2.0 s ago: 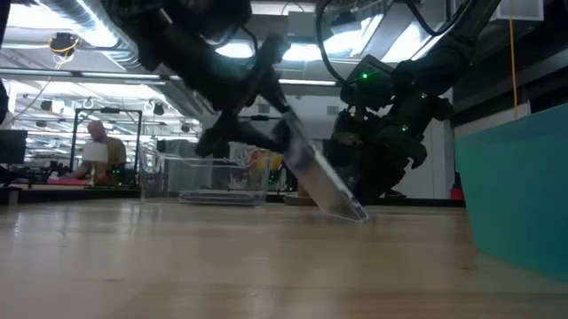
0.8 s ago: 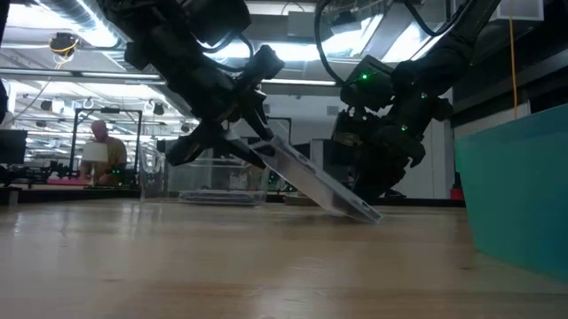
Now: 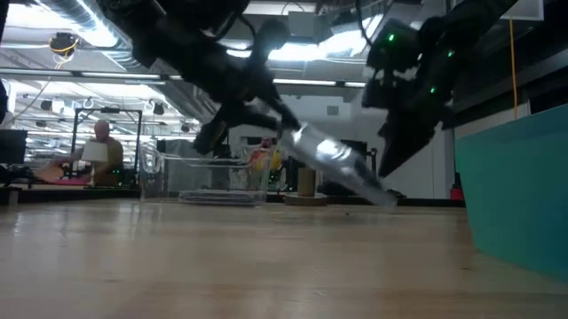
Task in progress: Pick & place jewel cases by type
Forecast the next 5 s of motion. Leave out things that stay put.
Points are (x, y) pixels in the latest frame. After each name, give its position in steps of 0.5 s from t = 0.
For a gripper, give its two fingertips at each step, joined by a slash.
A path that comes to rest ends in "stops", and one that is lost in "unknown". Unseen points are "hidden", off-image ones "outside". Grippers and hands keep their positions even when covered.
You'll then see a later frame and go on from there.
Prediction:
clear jewel case: (336, 165) (323, 95) (306, 33) (279, 7) hidden hidden hidden hidden hidden hidden hidden
robot's left gripper: (292, 135)/(296, 130) (316, 54)/(317, 49) (274, 14)/(275, 11) outside outside outside outside outside outside outside outside
robot's right gripper: (378, 178)/(378, 178) (385, 93)/(385, 93) (419, 6)/(419, 6) outside outside outside outside outside outside stops

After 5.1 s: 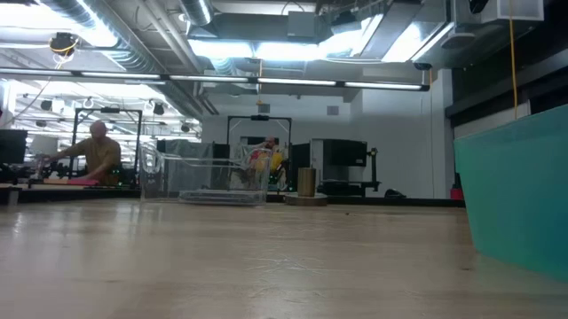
clear jewel case: hidden hidden hidden hidden hidden hidden (225, 80) (216, 121) (218, 152) (229, 164) (239, 166)
clear plastic bin: (205, 175) (205, 175) (205, 175) (205, 175) (205, 175) (205, 175) (205, 175) (205, 175) (205, 175) (210, 175) (217, 175)
robot's left gripper: outside outside outside outside outside (206, 19)/(208, 17) (214, 61)/(216, 59) (200, 102)/(202, 100) (206, 132)/(208, 130) (225, 143)/(227, 141) (223, 154)/(229, 149)

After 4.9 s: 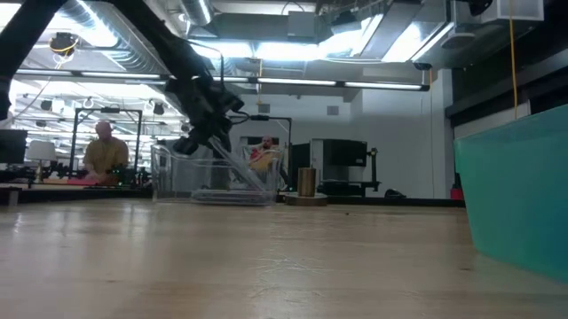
clear jewel case: (239, 166) (240, 166) (232, 189) stops
robot's left gripper: (223, 152)/(228, 147) (219, 153)/(233, 142) (197, 131)/(213, 122) (227, 2)/outside outside (142, 25)/(142, 25) (146, 74)/(146, 74) (142, 70)/(142, 69) (142, 72)/(142, 72) stops
robot's right gripper: outside outside (445, 4)/(445, 4) outside outside (442, 18)/(442, 18) (449, 8)/(449, 8) outside outside (471, 8)/(471, 8) (463, 71)/(462, 71)

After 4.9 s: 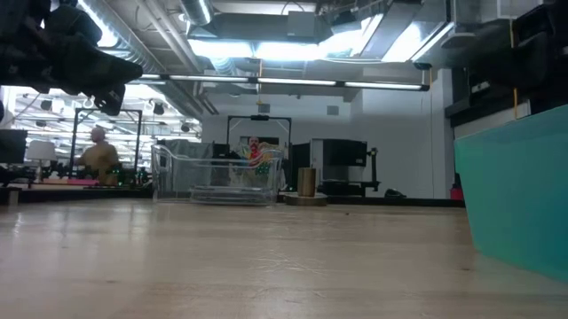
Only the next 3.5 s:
robot's right gripper: (473, 61)/(473, 61) (451, 85)/(450, 86) (451, 85)/(451, 85) (459, 79)/(458, 80) stops

